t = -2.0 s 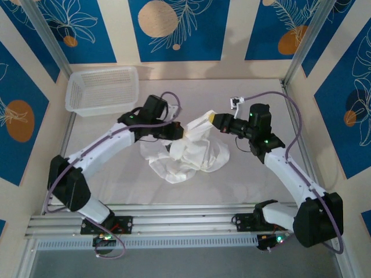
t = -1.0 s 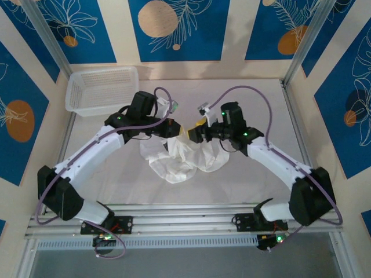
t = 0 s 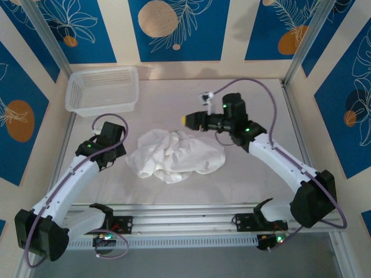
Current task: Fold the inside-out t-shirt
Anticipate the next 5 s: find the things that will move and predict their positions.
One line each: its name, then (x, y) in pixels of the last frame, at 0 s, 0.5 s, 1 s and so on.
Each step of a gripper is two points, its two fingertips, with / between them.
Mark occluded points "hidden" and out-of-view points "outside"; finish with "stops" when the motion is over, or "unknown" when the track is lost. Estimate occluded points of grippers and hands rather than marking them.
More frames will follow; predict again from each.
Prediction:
white t-shirt: (175, 155) (175, 155) (175, 154) (169, 136) (158, 162) (158, 162) (163, 158) (186, 147) (187, 150) stops
robot's left gripper: (109, 151)/(117, 148) (163, 126)/(180, 127) (176, 128)/(176, 128) (132, 104)/(133, 104) (139, 125)/(150, 125) (180, 151)/(193, 154) (164, 140)/(164, 140) (148, 151)/(148, 151) (152, 155)/(152, 155) (151, 154)/(151, 154) (145, 159)/(146, 158)
robot's right gripper: (182, 120)/(187, 118) (204, 138)/(215, 143) (204, 136)/(204, 136) (204, 130)/(205, 130) (207, 137)/(215, 137) (200, 145)/(209, 147) (209, 134)/(209, 134) (223, 148)/(227, 151) (178, 144)/(185, 140) (181, 158)/(182, 158) (195, 143)/(196, 143)

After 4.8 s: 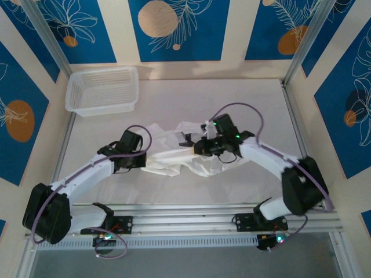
robot's left gripper: (141, 160)/(141, 160) (153, 143)/(161, 145) (177, 149)/(178, 149) (181, 138)/(181, 138) (182, 137)/(182, 137) (172, 138)/(172, 138) (172, 139)/(172, 139) (172, 141)/(172, 141) (172, 141)/(172, 141) (171, 141)/(171, 141) (161, 147)/(166, 147)
robot's right gripper: (193, 151)/(193, 151) (191, 142)/(192, 142) (187, 141)/(188, 141) (199, 142)/(204, 142) (193, 148)/(202, 146) (202, 153)/(202, 153) (190, 147)/(198, 148) (190, 142)/(196, 143) (185, 149)/(192, 151) (196, 151)/(197, 152) (194, 145)/(194, 145)

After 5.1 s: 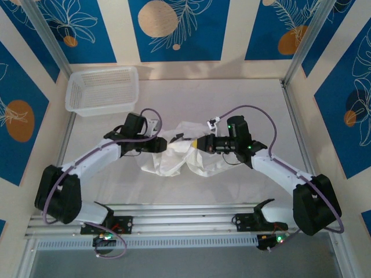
robot's left gripper: (161, 145)/(166, 146) (180, 148)/(184, 151) (181, 148)/(189, 154) (184, 142)/(184, 143) (184, 144)/(184, 144) (188, 145)/(188, 145) (183, 145)/(183, 145) (171, 138)/(176, 140) (177, 140)/(192, 148) (158, 136)/(167, 138) (162, 138)/(162, 138)
robot's right gripper: (193, 144)/(193, 144) (190, 145)/(190, 145) (189, 145)/(189, 145) (194, 144)/(194, 144) (203, 145)/(203, 145) (193, 145)/(200, 144) (190, 139)/(191, 139) (188, 140)/(188, 140) (189, 139)/(189, 138) (190, 139)/(190, 139) (196, 138)/(197, 138)

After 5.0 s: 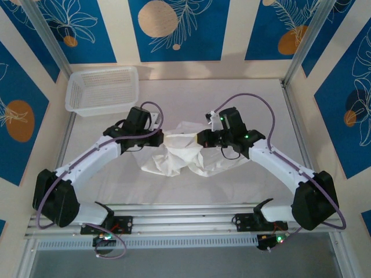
white t-shirt: (187, 149) (187, 149) (187, 149) (187, 149) (187, 149) (187, 149) (187, 149) (189, 143) (190, 140) (188, 130) (191, 131)
robot's left gripper: (162, 138)/(162, 138) (185, 123)/(185, 123) (189, 122)/(196, 122) (166, 126)/(174, 127) (160, 135)/(169, 137) (160, 136)/(169, 137) (160, 136)/(169, 137) (171, 137)/(179, 140) (210, 153)/(225, 161) (207, 147)/(207, 147) (155, 83)/(155, 83)
robot's right gripper: (197, 138)/(197, 138) (204, 135)/(212, 137) (201, 139)/(208, 137) (191, 124)/(197, 124) (186, 127)/(195, 127) (185, 133)/(194, 132) (188, 129)/(189, 129) (189, 93)/(189, 93) (206, 82)/(206, 82) (231, 73)/(231, 73) (290, 70)/(290, 70)

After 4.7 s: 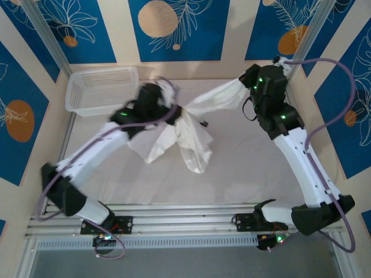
white t-shirt: (187, 123) (195, 138) (198, 146) (197, 146) (197, 146) (189, 114) (197, 90) (196, 104) (193, 108) (200, 115) (205, 69)
robot's left gripper: (182, 111)/(182, 111) (164, 97)/(166, 97) (165, 118)/(173, 120) (156, 131)/(166, 133) (157, 139)/(162, 139) (156, 118)/(156, 118) (75, 42)/(75, 42) (75, 48)/(75, 48) (46, 49)/(46, 49) (71, 38)/(71, 38) (115, 19)/(115, 19)
robot's right gripper: (254, 67)/(255, 67) (283, 87)/(283, 87) (259, 142)/(260, 143) (242, 137)/(242, 137) (240, 137)/(240, 138) (249, 112)/(249, 113) (345, 2)/(345, 2) outside outside outside outside

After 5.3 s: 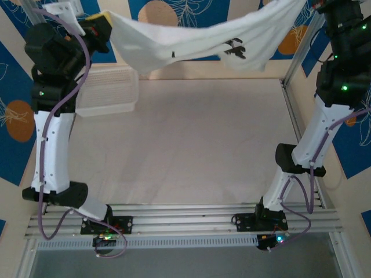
white t-shirt: (208, 41) (203, 103) (202, 103) (200, 120) (199, 121) (199, 121) (199, 121) (201, 121) (206, 122) (209, 123) (210, 124)
robot's left gripper: (108, 15)/(108, 15) (145, 107)/(145, 107) (145, 118)/(145, 118) (139, 145)/(141, 145) (128, 151)/(138, 149) (137, 146)/(148, 145) (153, 149)/(165, 153) (155, 150)/(166, 153) (154, 149)/(166, 153) (147, 151)/(160, 153) (139, 154)/(153, 153)
robot's right gripper: outside (231, 80)/(231, 81) (253, 90)/(254, 91) (254, 152)/(255, 153) (239, 144)/(243, 147) (230, 143)/(238, 145) (225, 133)/(232, 134) (231, 139)/(234, 139) (263, 135)/(263, 135) (267, 146)/(273, 152) (277, 150)/(282, 157)

